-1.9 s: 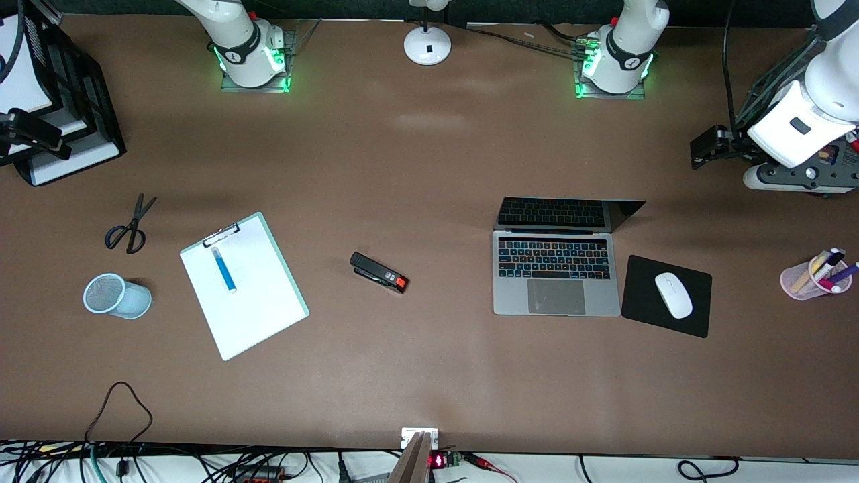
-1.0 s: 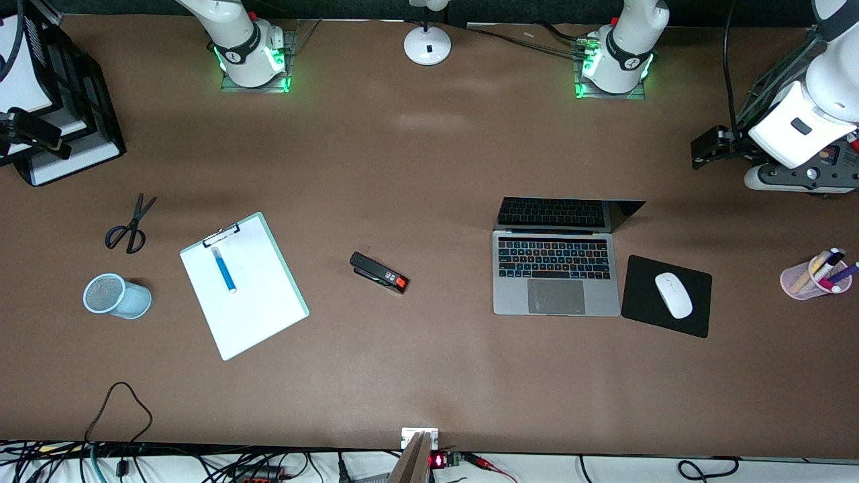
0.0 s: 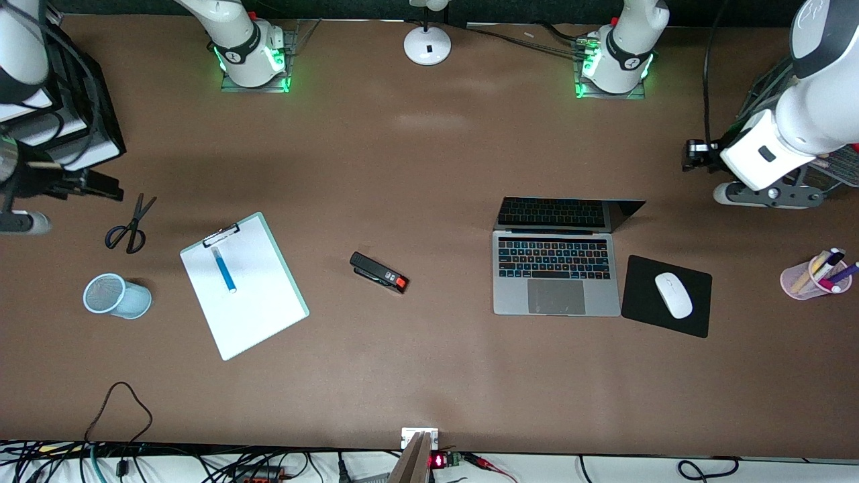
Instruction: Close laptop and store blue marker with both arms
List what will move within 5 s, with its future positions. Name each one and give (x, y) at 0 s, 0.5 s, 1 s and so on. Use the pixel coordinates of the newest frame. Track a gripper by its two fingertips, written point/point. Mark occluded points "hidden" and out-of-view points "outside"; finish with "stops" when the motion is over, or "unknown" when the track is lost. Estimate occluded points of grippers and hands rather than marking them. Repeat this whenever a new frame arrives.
silver laptop: (558, 256) (558, 256) (558, 256) (558, 256) (556, 265) (556, 272) stops
robot's left gripper: (681, 167)/(706, 169) (633, 159)/(633, 159) (585, 172)/(585, 172) (578, 186)/(578, 186) (573, 212)/(574, 212) (576, 242)/(577, 242) (569, 262)/(569, 262) (563, 277)/(563, 277) (563, 292)/(564, 292) (561, 302)/(562, 302) (568, 300)/(569, 300)
robot's right gripper: (69, 196)/(119, 197) (112, 239)/(157, 238) (152, 263)/(194, 257) (181, 286)/(218, 273) (192, 299)/(228, 283) (208, 295)/(238, 280) (214, 291)/(238, 280) (220, 289)/(235, 282) (223, 288)/(233, 283) stops

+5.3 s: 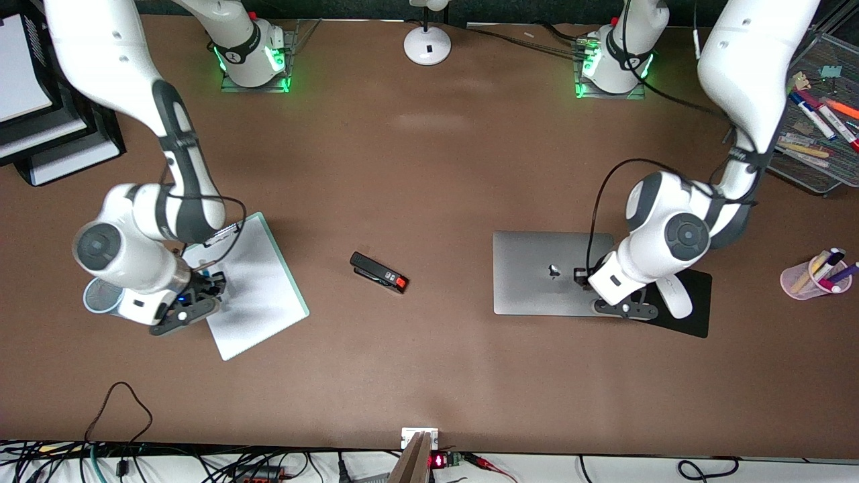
blue marker: (208, 279) (161, 280) (115, 281) (81, 275) (75, 263) (84, 273) (93, 283) (101, 286) (108, 289) (114, 292) (119, 296)
robot's left gripper: (583, 287)/(583, 287) (613, 248)/(613, 248) (638, 199)/(642, 199) (641, 161)/(680, 167) (669, 155)/(720, 164) (700, 154)/(753, 163) (713, 188)/(769, 190) (710, 188)/(766, 191) (708, 187)/(764, 190) stops
robot's right gripper: (210, 302)/(217, 299) (166, 306)/(173, 301) (123, 299)/(130, 291) (92, 284)/(98, 276) (90, 269)/(94, 261) (93, 281)/(97, 273) (101, 288)/(105, 281) (103, 291)/(106, 283) (113, 292)/(116, 285) (113, 297)/(117, 290) (106, 306)/(116, 287)

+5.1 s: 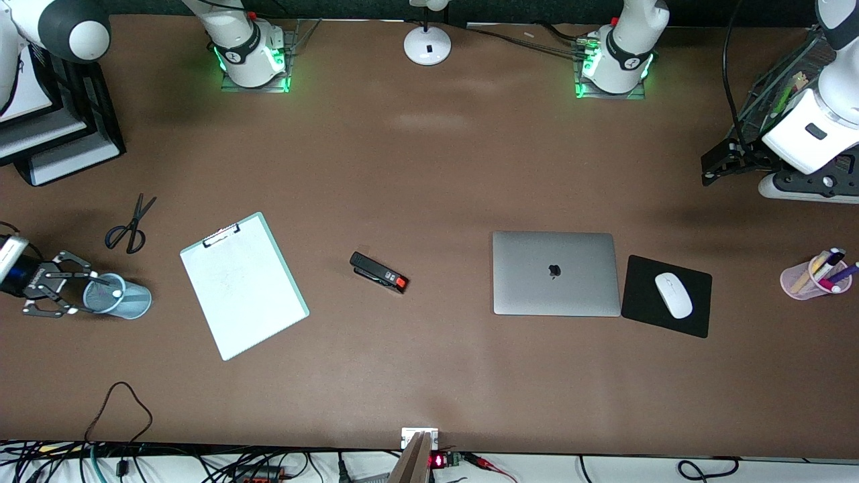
robot's right gripper: (99, 310)/(112, 286) (63, 308)/(85, 268) (26, 280)/(48, 235) (44, 266)/(68, 219) (68, 248)/(103, 207) (110, 218)/(154, 197) (122, 214)/(172, 207) (76, 222)/(126, 220) (37, 200)/(90, 199) (33, 180)/(85, 181) (26, 162)/(80, 164)

